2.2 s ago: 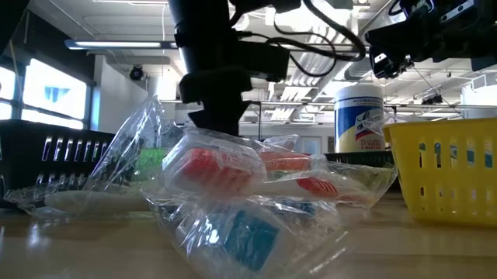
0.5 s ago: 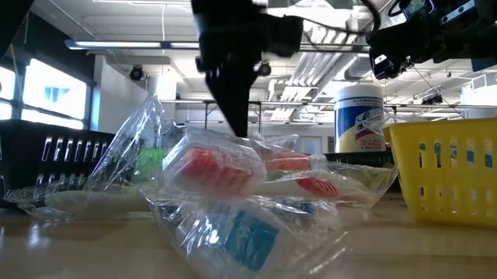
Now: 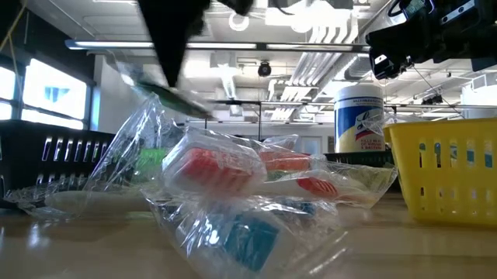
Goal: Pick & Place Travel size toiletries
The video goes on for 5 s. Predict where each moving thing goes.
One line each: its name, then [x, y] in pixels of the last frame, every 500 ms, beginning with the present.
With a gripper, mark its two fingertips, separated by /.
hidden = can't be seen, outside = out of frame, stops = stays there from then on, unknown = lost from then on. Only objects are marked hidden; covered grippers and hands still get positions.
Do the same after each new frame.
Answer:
black comb in plastic wrapper: [161, 92] [106, 72] [65, 94] [27, 112] [26, 114] hidden hidden hidden hidden hidden hidden
robot's left gripper: [173, 87]/[173, 87] [111, 53]/[111, 53] [66, 84]/[66, 84] outside [0, 95]/outside [17, 88]/outside [131, 85]/[134, 77] [185, 88]/[192, 81] [237, 78]/[240, 74] [225, 99]/[226, 95] [187, 89]/[185, 84]
robot's right gripper: [367, 38]/[366, 39] [366, 31]/[365, 31] [365, 31]/[365, 31] [362, 28]/[362, 28] [360, 30]/[359, 30] [360, 30]/[359, 30] [360, 29]/[360, 30] [360, 28]/[360, 29] [360, 28]/[359, 29] [360, 37]/[359, 37] [353, 42]/[353, 42]

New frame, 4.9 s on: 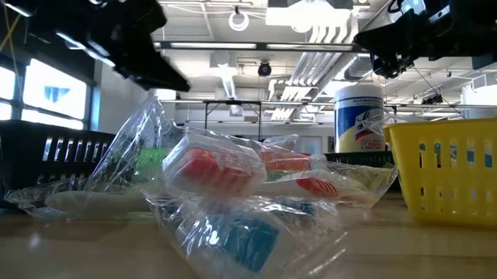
robot's left gripper: [193, 88]/[191, 83] [172, 81]/[168, 75] [150, 61]/[143, 52] [145, 61]/[137, 50] [144, 64]/[136, 53] [144, 64]/[136, 54] [144, 65]/[136, 55] stops
robot's right gripper: [355, 40]/[354, 40] [346, 43]/[345, 43] [338, 27]/[338, 27] [306, 55]/[306, 55] [289, 66]/[289, 66] [289, 133]/[289, 133] [283, 135]/[278, 130] [277, 132]/[276, 132] [277, 164]/[277, 164] [291, 172]/[291, 172] [287, 165]/[287, 165]

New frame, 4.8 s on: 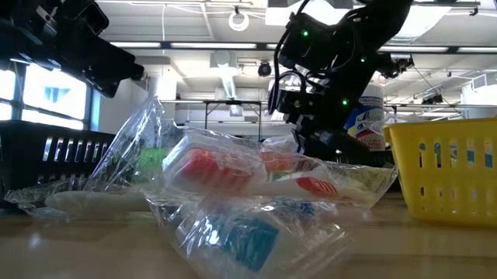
small green bottle: [299, 179] [301, 179] [301, 179] [301, 179] [301, 179] [301, 179] [306, 174] [316, 123] [345, 106] [359, 125] [368, 149]
robot's right gripper: [294, 175]/[294, 175] [284, 139]/[284, 139] [303, 143]/[290, 140] [305, 161]/[291, 156] [311, 186]/[295, 180] [310, 186]/[298, 182] [309, 185]/[299, 182] [315, 124]/[308, 124] [344, 104]/[343, 105] [368, 144]/[371, 144] [366, 145]/[370, 144]

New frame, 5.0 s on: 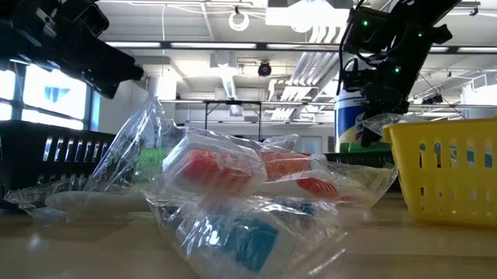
robot's left gripper: [143, 70]/[135, 60] [143, 70]/[135, 60] [143, 71]/[135, 61] [143, 72]/[135, 62] [143, 72]/[135, 62] [142, 72]/[135, 61] [143, 72]/[136, 61] [151, 69]/[148, 59] [155, 60]/[152, 49] [196, 83]/[197, 75] [221, 94]/[225, 89]
robot's right gripper: [366, 145]/[370, 144] [352, 118]/[354, 121] [320, 87]/[320, 91] [312, 66]/[311, 69] [308, 66]/[306, 68] [308, 67]/[307, 69] [343, 71]/[342, 71] [367, 58]/[367, 58] [376, 32]/[376, 32] stops

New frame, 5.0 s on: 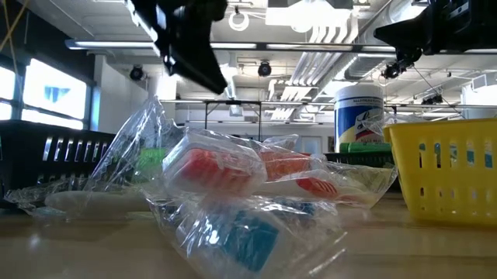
robot's left gripper: [221, 94]/[225, 89] [245, 62]/[252, 56] [272, 87]/[285, 80] [228, 137]/[237, 138] [237, 151]/[249, 150] [235, 158]/[249, 158] [235, 158]/[254, 159] [220, 176]/[236, 186] [215, 189]/[231, 201] [219, 193]/[227, 198] [230, 196]/[230, 196]
robot's right gripper: [375, 35]/[375, 35] [375, 22]/[375, 23] [375, 26]/[375, 26] [374, 33]/[374, 33] stops

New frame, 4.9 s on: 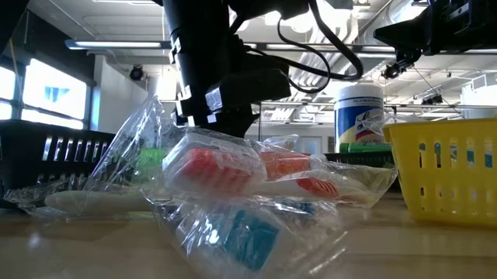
black oval hairbrush in plastic wrapper: hidden hidden [198, 161] [175, 110] [42, 74] [47, 81] [46, 100] [45, 118] [45, 133] stops
robot's left gripper: [226, 195]/[226, 196] [232, 197]/[232, 197] [229, 148]/[229, 148] [208, 101]/[208, 101] [76, 68]/[76, 68] [79, 72]/[79, 72] [84, 94]/[84, 95] [101, 92]/[102, 95] [161, 80]/[166, 80] [221, 64]/[234, 56] [295, 26]/[320, 1]

